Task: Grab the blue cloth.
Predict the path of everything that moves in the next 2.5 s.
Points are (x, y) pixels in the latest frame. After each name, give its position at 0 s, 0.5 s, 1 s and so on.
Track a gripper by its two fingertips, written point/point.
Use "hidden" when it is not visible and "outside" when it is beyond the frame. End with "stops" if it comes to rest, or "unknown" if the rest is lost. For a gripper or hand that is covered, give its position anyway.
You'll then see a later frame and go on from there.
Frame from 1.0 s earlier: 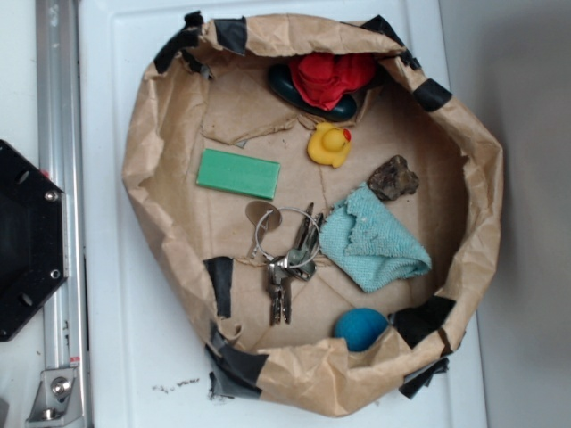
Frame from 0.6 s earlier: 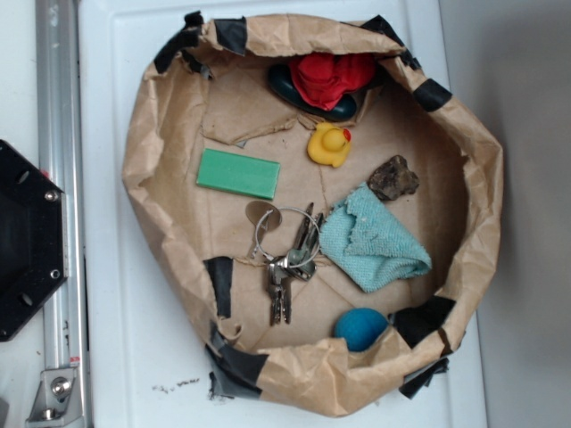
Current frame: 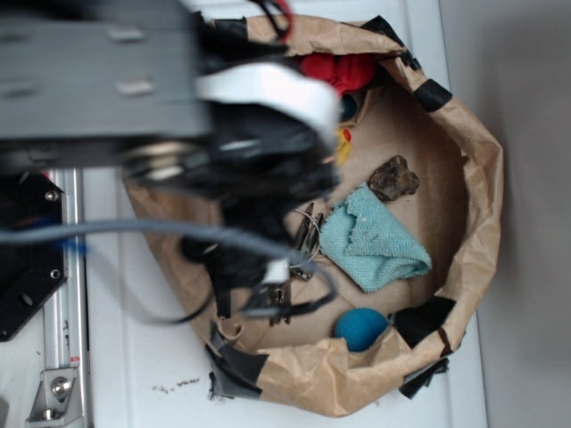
light blue cloth: (372, 241) (372, 241) hidden (372, 241) (363, 231) (347, 206)
robot's right gripper: (260, 120)/(270, 228) (349, 155)/(343, 248) (408, 181)/(376, 261) (399, 197)/(373, 255) (387, 210)/(368, 252) (368, 170)/(364, 201)

